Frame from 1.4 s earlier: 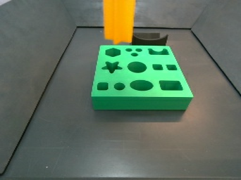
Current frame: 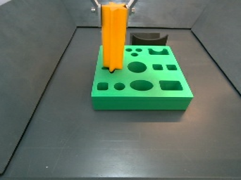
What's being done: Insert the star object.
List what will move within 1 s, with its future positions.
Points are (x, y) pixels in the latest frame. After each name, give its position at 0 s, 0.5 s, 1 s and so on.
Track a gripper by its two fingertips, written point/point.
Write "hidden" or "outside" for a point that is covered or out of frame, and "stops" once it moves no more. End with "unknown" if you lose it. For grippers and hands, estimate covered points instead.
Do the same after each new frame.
orange star peg: (114, 38) (113, 43) (113, 54)
robot gripper: (100, 27)/(127, 27) (100, 32)/(125, 31) (100, 45)/(124, 41)

